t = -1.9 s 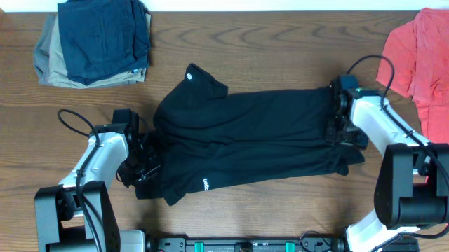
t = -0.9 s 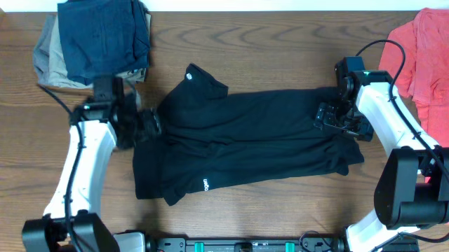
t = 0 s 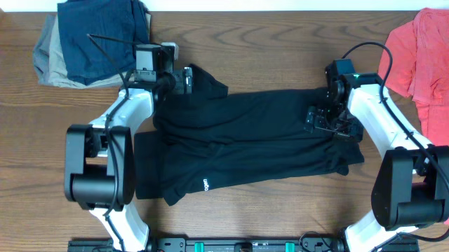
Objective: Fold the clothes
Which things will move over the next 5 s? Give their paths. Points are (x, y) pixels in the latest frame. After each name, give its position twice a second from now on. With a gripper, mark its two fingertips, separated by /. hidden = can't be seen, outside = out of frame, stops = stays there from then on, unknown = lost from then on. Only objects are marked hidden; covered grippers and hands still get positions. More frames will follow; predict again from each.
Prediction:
black shirt with white logo: (241, 138) (241, 138) (241, 138) (241, 138) (241, 138) (241, 138) (241, 138) (241, 139) (242, 139) (243, 145) (242, 155)
robot's left gripper: (168, 73)/(193, 74) (167, 85)/(192, 89) (185, 88)/(189, 89) (186, 89)/(187, 89) (186, 89)/(187, 89) (186, 89)/(187, 90) (186, 90)/(187, 90) (186, 89)/(187, 90) (186, 83)/(186, 83) (179, 105)/(180, 105) (171, 135)/(172, 136)
robot's right gripper: (312, 132)/(346, 139) (310, 132)/(344, 140) (310, 133)/(344, 141) (330, 86)/(365, 96) (326, 70)/(358, 77) (323, 89)/(353, 96) (331, 91)/(352, 98) (335, 94)/(335, 94) (342, 100)/(342, 100) (352, 99)/(352, 99) (358, 119)/(358, 119)

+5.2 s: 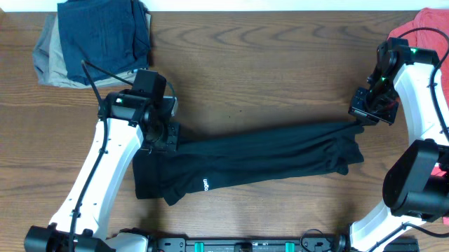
black shirt with white logo: (241, 160) (241, 162) (241, 163) (241, 163) (241, 163) (239, 162) (231, 158) (229, 156) stops
robot's left gripper: (168, 145)/(169, 145) (167, 164)/(168, 164) (159, 172)/(190, 172) (187, 161)/(187, 161) (191, 175)/(192, 175) (177, 172)/(177, 172) (144, 162)/(145, 161) (133, 150)/(133, 149) (126, 154)/(155, 137) stops
robot's right gripper: (359, 124)/(359, 124) (357, 132)/(359, 133) (344, 129)/(374, 140) (337, 132)/(337, 132) (315, 154)/(317, 155) (316, 153)/(318, 153) (315, 150)/(318, 151) (334, 122)/(368, 133) (340, 134)/(367, 151) (321, 144)/(344, 160) (319, 156)/(324, 159)

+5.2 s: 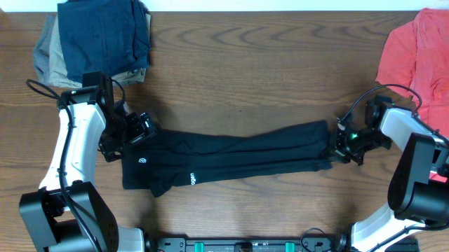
black shirt with white logo: (227, 156) (245, 153) (234, 153) (226, 154) (223, 156) stops
robot's right gripper: (322, 158)/(322, 158) (346, 144)/(346, 144) (322, 131)/(322, 131) (292, 142)/(292, 142) (277, 152)/(278, 152) (262, 161)/(282, 161) (268, 145)/(295, 145) (285, 151)/(285, 151) (257, 151)/(259, 151) (266, 129)/(289, 130) (269, 155)/(273, 155)

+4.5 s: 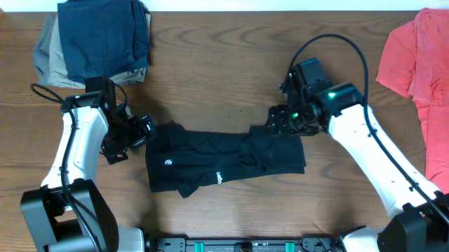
robot's left gripper: (128, 155)/(157, 139) (128, 155)/(157, 139) (128, 154)/(157, 138) (128, 154)/(157, 138) (128, 152)/(156, 136) (128, 152)/(156, 136) (128, 152)/(157, 136) (112, 155)/(137, 134) (128, 161)/(149, 140) (141, 170)/(161, 152) (162, 164)/(178, 149)
robot's right gripper: (266, 129)/(289, 130) (269, 155)/(273, 155) (251, 152)/(258, 152) (249, 153)/(270, 154) (275, 154)/(284, 154) (247, 168)/(254, 167) (239, 161)/(267, 157) (315, 129)/(352, 135) (342, 127)/(377, 139) stops

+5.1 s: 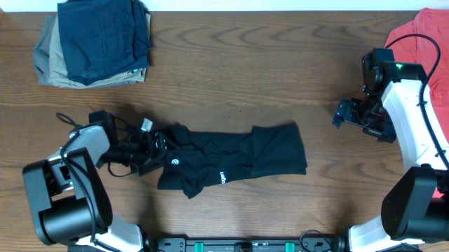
black shirt with white logo: (229, 156) (230, 156) (229, 157) (228, 157) (229, 157) (228, 157) (223, 159) (219, 161) (204, 159) (201, 158) (211, 157)
robot's left gripper: (164, 163)/(179, 151) (162, 165)/(176, 154) (146, 165)/(165, 150) (136, 161)/(157, 147) (154, 162)/(174, 150) (159, 166)/(176, 156) (165, 169)/(171, 166) (156, 172)/(157, 172) (130, 152)/(131, 151) (167, 147)/(168, 147) (194, 149)/(195, 149)

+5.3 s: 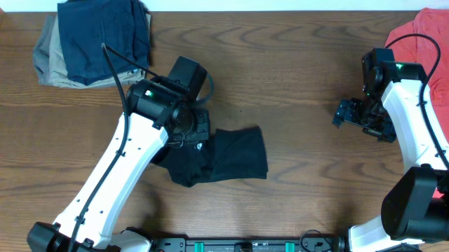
black shirt with white logo: (213, 155) (221, 154) (228, 154) stops
robot's left gripper: (196, 135)/(197, 135) (223, 137)/(224, 137) (243, 137)/(244, 137) (244, 137)/(248, 137) (255, 146)/(265, 147) (233, 131)/(244, 133) (175, 125)/(177, 125) (218, 154)/(219, 154) (246, 161)/(246, 161) (255, 174)/(256, 174) (235, 127)/(236, 127)

